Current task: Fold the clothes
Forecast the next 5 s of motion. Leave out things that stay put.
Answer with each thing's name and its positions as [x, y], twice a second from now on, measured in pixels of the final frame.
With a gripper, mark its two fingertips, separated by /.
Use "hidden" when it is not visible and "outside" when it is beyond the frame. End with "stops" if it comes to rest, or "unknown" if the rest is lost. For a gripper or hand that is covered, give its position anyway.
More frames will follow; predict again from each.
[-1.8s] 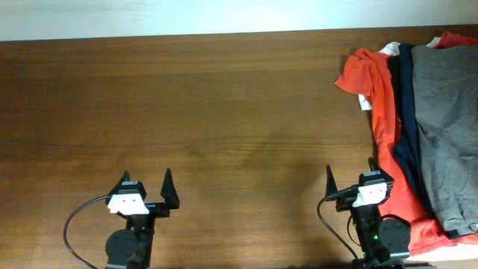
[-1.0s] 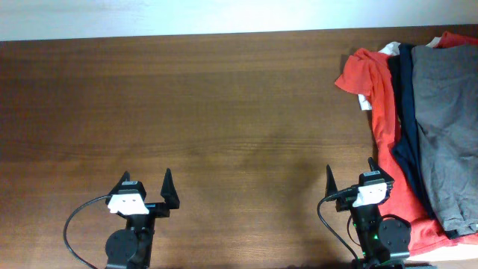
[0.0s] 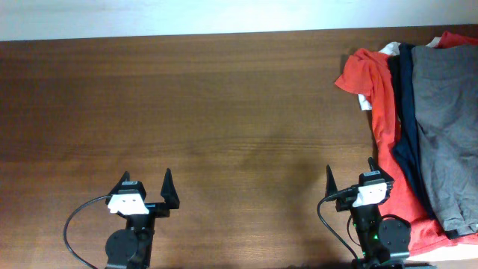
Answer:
gray shorts: [453, 137] [453, 137] [453, 137] [453, 137] [453, 137] [453, 137] [453, 137] [454, 136] [410, 129] [292, 134] [246, 143]
robot's right gripper: [329, 166]/[369, 159] [333, 163]/[373, 157] [366, 96]/[420, 88] [393, 51]/[436, 58] [450, 53]/outside [416, 66]/[442, 72] [410, 64]/[433, 69] [421, 65]/[422, 65] [391, 51]/[391, 51] [194, 107]/[195, 107] [190, 115]/[213, 104]

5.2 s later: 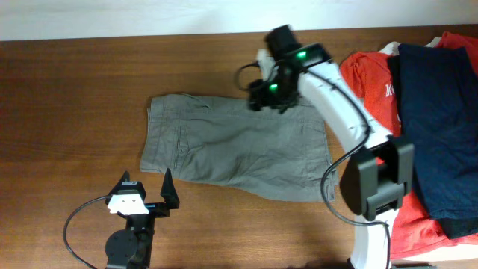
robot's left gripper: [128, 172]/[167, 170] [128, 172]/[167, 170] [139, 174]/[176, 174] [140, 175]/[177, 175] [140, 175]/[177, 175] [137, 172]/[175, 172] [131, 132]/[173, 133] [139, 99]/[159, 99] [152, 102]/[166, 103] stops
robot's right gripper: [254, 107]/[275, 105] [328, 115]/[348, 118] [318, 113]/[330, 113] [317, 109]/[328, 108] [314, 109]/[324, 108] [319, 112]/[319, 112] [322, 105]/[322, 105] [307, 112]/[307, 112] stops

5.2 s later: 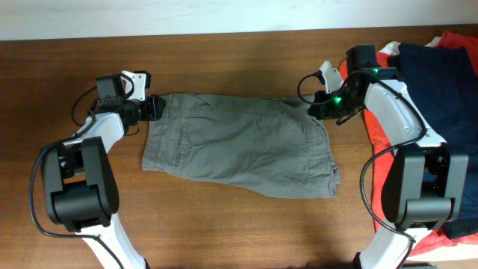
gray shorts: [241, 143] [241, 143] [241, 143] [241, 143] [243, 144] [246, 151] [243, 138] [239, 126] [236, 112] [234, 92] [238, 117]
robot's left gripper: [151, 102]/[166, 102] [156, 98]/[170, 99] [155, 102]/[165, 103] [156, 104]/[165, 103] [167, 114]/[167, 114] [163, 131]/[163, 131] [161, 98]/[161, 98] [153, 139]/[154, 139] [160, 155]/[160, 155] [157, 123]/[157, 123] [141, 169]/[143, 169]
robot's right gripper: [310, 112]/[310, 112] [310, 112]/[310, 112] [310, 112]/[310, 112] [310, 112]/[310, 112] [310, 115]/[310, 115] [310, 134]/[310, 134] [309, 109]/[309, 108] [319, 141]/[319, 141] [316, 163]/[317, 163] [305, 133]/[305, 133] [322, 192]/[323, 192]

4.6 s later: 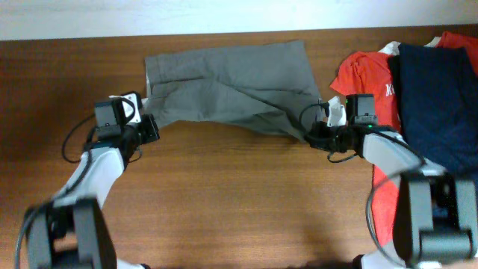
gray shorts: [234, 88] [239, 124] [242, 129] [244, 134] [226, 155] [226, 155] [226, 155] [226, 155] [230, 154] [239, 149] [239, 149]
robot's left gripper: [153, 124]/[153, 124] [141, 175]/[143, 174] [169, 188]/[169, 188] [173, 184]/[173, 184] [137, 215]/[137, 215] [156, 174]/[161, 172] [161, 190]/[162, 190] [153, 134]/[160, 132] [153, 147]/[161, 145] [148, 151]/[156, 149] [151, 157]/[159, 154]
robot's right gripper: [307, 139]/[307, 139] [325, 200]/[325, 200] [329, 210]/[330, 210] [322, 180]/[341, 187] [326, 176]/[344, 183] [318, 167]/[318, 167] [319, 159]/[319, 159] [322, 143]/[322, 143] [310, 180]/[310, 180] [333, 145]/[340, 147] [343, 155]/[354, 162]

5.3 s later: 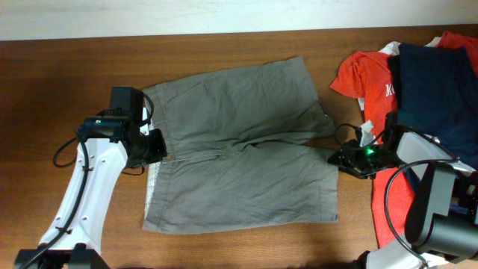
robot's right gripper: [329, 162]/[338, 168] [311, 173]/[313, 174] [310, 171]/[322, 172] [319, 160]/[321, 161] [282, 188]/[283, 188] [275, 163]/[275, 162] [263, 194]/[277, 187] [303, 167]/[319, 168] [318, 157]/[326, 165] [315, 157]/[320, 170] [317, 167]/[320, 174]

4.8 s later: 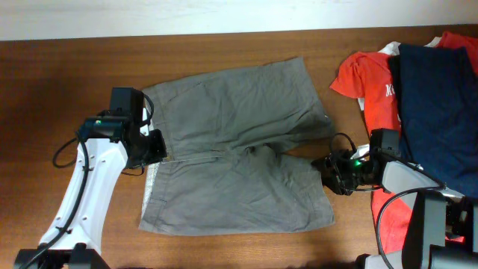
gray shorts: [235, 151] [236, 149] [242, 150] [246, 152] [246, 152] [246, 152] [232, 153] [232, 153] [242, 150] [243, 149] [245, 154]
robot's left gripper: [150, 157]/[158, 155] [151, 156]/[158, 153] [149, 154]/[157, 152] [179, 160]/[179, 160] [177, 166]/[177, 166] [176, 165]/[176, 165] [144, 166]/[144, 166] [143, 164]/[143, 164] [160, 190]/[160, 190] [165, 165]/[165, 165] [166, 166]/[166, 166]
robot's right gripper: [314, 163]/[320, 179] [319, 156]/[319, 156] [345, 159]/[370, 172] [346, 158]/[346, 158] [334, 157]/[339, 160] [316, 161]/[333, 168] [319, 178]/[340, 183] [312, 175]/[318, 177] [327, 159]/[331, 160] [323, 119]/[323, 119] [326, 142]/[326, 142]

